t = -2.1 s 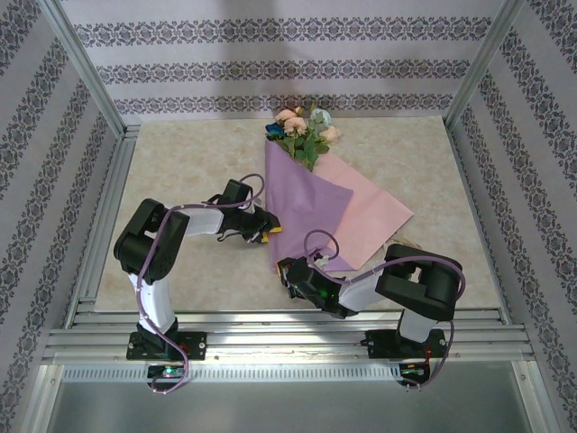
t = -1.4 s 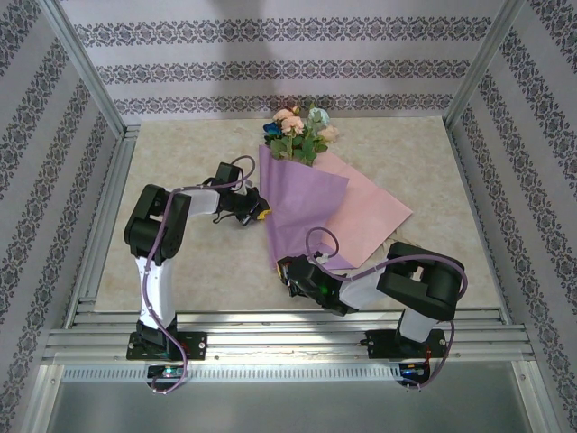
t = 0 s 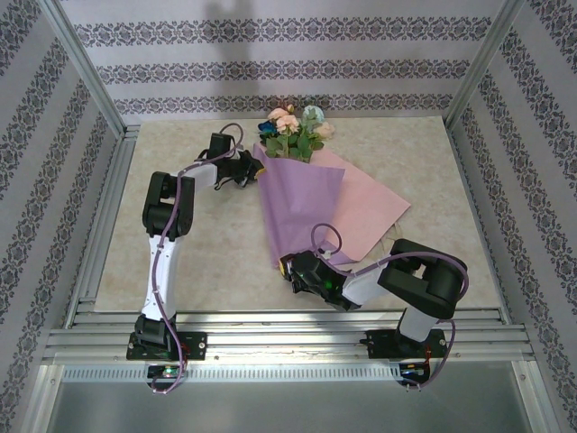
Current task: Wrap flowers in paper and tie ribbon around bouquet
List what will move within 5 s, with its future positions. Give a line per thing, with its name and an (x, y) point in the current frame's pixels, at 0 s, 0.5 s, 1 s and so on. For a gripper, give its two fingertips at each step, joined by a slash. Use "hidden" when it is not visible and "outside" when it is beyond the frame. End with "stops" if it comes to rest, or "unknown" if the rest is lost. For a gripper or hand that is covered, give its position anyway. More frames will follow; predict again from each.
purple and pink wrapping paper: (320, 206) (318, 205) (316, 204) (315, 204) (313, 205) (311, 206) stops
robot's left gripper: (263, 169)/(263, 169) (258, 160)/(258, 160) (251, 154)/(253, 148) (241, 193)/(244, 188) (259, 260)/(266, 249) (266, 263)/(268, 261) (265, 261)/(265, 261) stops
robot's right gripper: (281, 261)/(281, 262) (280, 262)/(280, 263) (280, 262)/(280, 262) (277, 263)/(277, 263) (273, 263)/(273, 264) (272, 263)/(272, 263) (305, 230)/(313, 244) (364, 236)/(373, 247) (363, 234)/(371, 243) (365, 234)/(366, 235) (358, 216)/(359, 217)

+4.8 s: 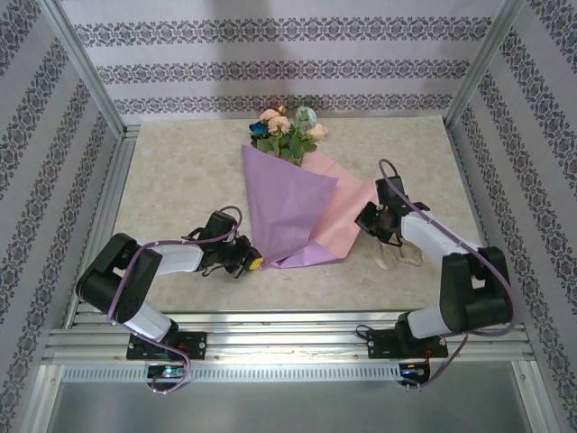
robot's left gripper: (261, 260)/(261, 260) (253, 260)/(260, 252) (278, 244)/(279, 243) (293, 258)/(294, 257) (291, 253)/(292, 252) (292, 252)/(293, 252) (293, 255)/(294, 255) (289, 250)/(290, 250) (287, 258)/(287, 258) stops
robot's right gripper: (362, 225)/(363, 225) (343, 207)/(344, 208) (352, 213)/(352, 213) (363, 240)/(363, 240) (360, 240)/(370, 247) (341, 263)/(348, 268) (303, 251)/(306, 254) (303, 253)/(309, 257) (347, 242)/(355, 251) (389, 216)/(398, 226) (388, 212)/(397, 219)

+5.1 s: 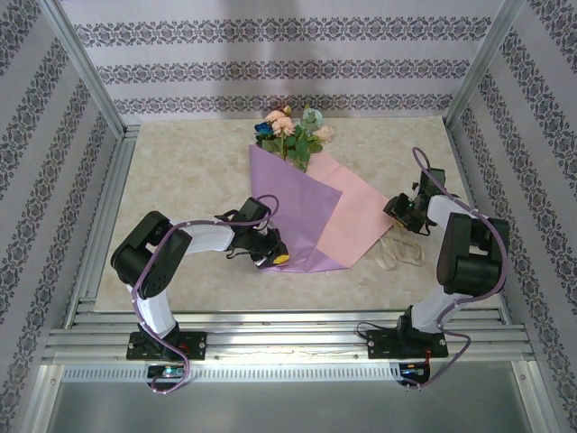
robot's left gripper: (287, 258)/(287, 258) (287, 258)/(287, 258) (287, 257)/(287, 257) (284, 253)/(287, 250) (297, 260)/(300, 258) (300, 263)/(302, 261) (291, 261)/(296, 257) (274, 263)/(276, 262) (272, 264)/(272, 264) (272, 256)/(272, 256) (269, 266)/(269, 266)
robot's right gripper: (388, 212)/(398, 219) (393, 211)/(400, 217) (390, 178)/(390, 178) (389, 173)/(389, 173) (390, 189)/(390, 189) (382, 220)/(393, 229) (338, 271)/(345, 275) (291, 254)/(296, 257) (286, 264)/(287, 265) (286, 261)/(288, 262) (270, 270)/(271, 270)

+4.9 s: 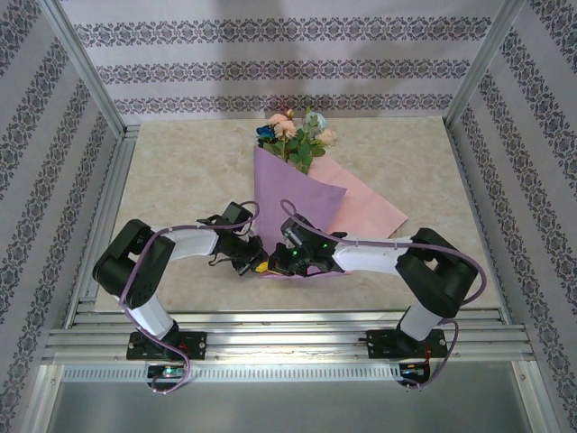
purple and pink wrapping paper: (316, 213) (316, 214) (316, 214) (315, 215) (317, 214) (317, 214) (317, 213) (312, 209) (301, 204) (290, 199) (281, 198)
robot's left gripper: (269, 266)/(269, 266) (270, 266)/(270, 266) (269, 265)/(269, 265) (283, 252)/(284, 251) (283, 271)/(284, 270) (283, 271)/(284, 270) (283, 271)/(284, 270) (283, 271)/(284, 270) (283, 271)/(284, 270) (277, 265)/(277, 265) (255, 244)/(258, 239)
robot's right gripper: (270, 268)/(270, 268) (274, 276)/(275, 276) (307, 271)/(315, 274) (330, 272)/(340, 278) (334, 269)/(341, 274) (342, 267)/(351, 274) (348, 268)/(349, 268) (340, 257)/(341, 257) (311, 236)/(311, 236) (266, 220)/(266, 220) (255, 218)/(255, 218)

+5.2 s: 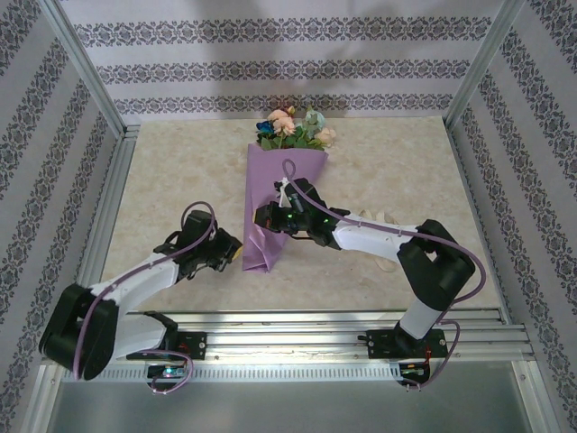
purple and pink wrapping paper: (279, 198) (266, 198) (263, 200) (261, 202) stops
robot's left gripper: (241, 248)/(241, 246) (245, 258)/(245, 257) (229, 249)/(229, 249) (237, 219)/(238, 217) (236, 228)/(237, 228) (231, 229)/(231, 229) (244, 230)/(248, 226) (249, 266)/(250, 264) (247, 266)/(248, 265) stops
robot's right gripper: (253, 219)/(253, 219) (237, 229)/(237, 229) (232, 241)/(232, 241) (232, 245)/(232, 245) (235, 242)/(242, 245) (259, 240)/(264, 242) (260, 247)/(266, 250) (274, 222)/(282, 227) (278, 231)/(286, 236) (276, 236)/(277, 236) (279, 226)/(279, 226)

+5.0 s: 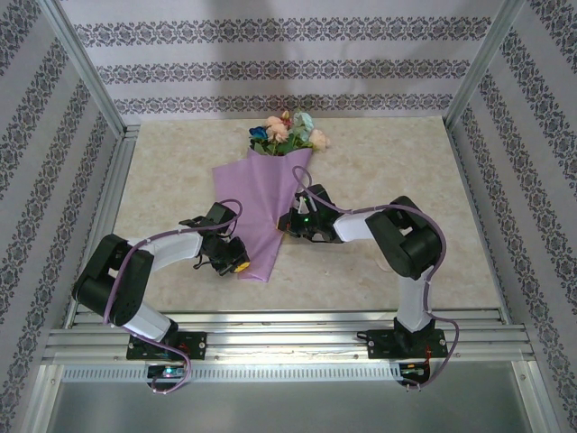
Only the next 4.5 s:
purple and pink wrapping paper: (259, 205) (258, 204) (258, 203) (259, 202) (257, 201) (261, 194) (266, 194) stops
artificial flower bouquet: (286, 145) (285, 146) (282, 145) (280, 144) (277, 142) (274, 136) stops
robot's left gripper: (244, 266)/(246, 265) (244, 266)/(246, 265) (245, 265)/(246, 264) (246, 264)/(247, 263) (247, 263)/(249, 262) (256, 255)/(258, 254) stops
robot's right gripper: (279, 226)/(279, 226) (280, 211)/(284, 213) (290, 191)/(293, 193) (296, 174)/(298, 176) (299, 157)/(300, 159) (301, 147)/(303, 149) (292, 192)/(298, 199) (284, 209)/(289, 214) (283, 220)/(293, 228) (280, 223)/(289, 231)

